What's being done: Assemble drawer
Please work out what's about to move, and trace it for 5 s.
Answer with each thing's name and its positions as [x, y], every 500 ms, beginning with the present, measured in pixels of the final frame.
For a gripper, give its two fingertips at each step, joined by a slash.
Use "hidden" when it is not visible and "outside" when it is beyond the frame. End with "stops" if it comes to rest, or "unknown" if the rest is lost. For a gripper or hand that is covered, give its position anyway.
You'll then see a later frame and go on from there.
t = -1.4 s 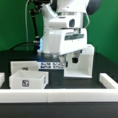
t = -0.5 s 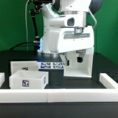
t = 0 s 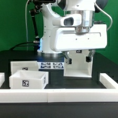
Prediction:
large white drawer housing: [79, 60] [79, 60] [79, 60] [79, 60] [79, 60] [79, 60] [78, 60] [77, 60] [76, 61] [77, 64] [75, 68]
gripper: [71, 63]/[88, 62] [74, 60]/[93, 59] [79, 48]/[97, 48] [81, 44]/[99, 44] [82, 44]/[99, 43] [82, 49]/[98, 48] [85, 49]/[95, 49] [90, 49]/[91, 49] [90, 49]/[91, 49] [91, 52]/[92, 52] [90, 55]/[92, 55]

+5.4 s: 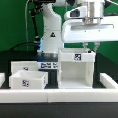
large white drawer housing: [76, 68] [80, 70] [82, 72] [81, 70] [84, 70] [88, 70] [92, 71] [97, 73] stops
gripper: [92, 55]/[93, 55] [97, 58]/[99, 58] [99, 58]/[100, 57] [98, 56]/[100, 56] [98, 55]/[99, 55] [96, 55]/[97, 55] [98, 57]/[98, 57] [103, 61]/[104, 61] [102, 62]/[105, 62] [97, 56]/[110, 54] [90, 49]/[107, 47]

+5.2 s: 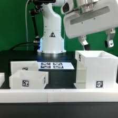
gripper: [89, 50]/[108, 47] [81, 51]/[104, 48] [61, 52]/[82, 49] [41, 57]/[62, 55] [41, 59]/[62, 58] [36, 69]/[56, 68] [35, 71]/[55, 70] [33, 78]/[52, 79] [32, 83]/[52, 84] [40, 83]/[46, 84] [42, 84]/[44, 84]

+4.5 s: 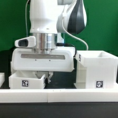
small white drawer with knob: [28, 80] [28, 79] [27, 77] [26, 76] [32, 77] [38, 78] [46, 77] [46, 79] [40, 78] [43, 79] [47, 80]
gripper: [40, 83]/[46, 84] [42, 84]/[44, 84] [42, 81]/[43, 81] [38, 77]/[39, 77] [39, 77]/[40, 77] [38, 77]/[39, 77] [40, 77]/[40, 76] [39, 77]/[39, 77] [33, 77]/[33, 77] [41, 78]/[41, 78] [41, 78]/[41, 78]

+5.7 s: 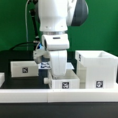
small white drawer with knob: [63, 82] [65, 82] [70, 84] [72, 84] [74, 84] [76, 84] stops
gripper: [56, 80]/[55, 79] [57, 80]/[57, 79] [62, 81]/[62, 81] [63, 82]/[62, 81] [66, 82]/[66, 82] [67, 82]/[67, 82] [69, 82]/[65, 76] [62, 72]/[58, 66] [55, 80]/[50, 72] [51, 82]/[46, 74] [53, 87]/[49, 78]

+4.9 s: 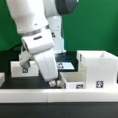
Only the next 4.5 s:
small white drawer with knob: [76, 84] [76, 84] [77, 84] [78, 84] [79, 84] [82, 84] [88, 84] [94, 84] stops
gripper: [53, 86]/[48, 77] [60, 90]/[56, 80] [61, 90]/[57, 80] [63, 91]/[61, 81] [63, 91]/[62, 82] [70, 91]/[67, 82] [73, 91]/[69, 83] [79, 91]/[74, 83] [59, 91]/[57, 82] [50, 83]/[50, 75]

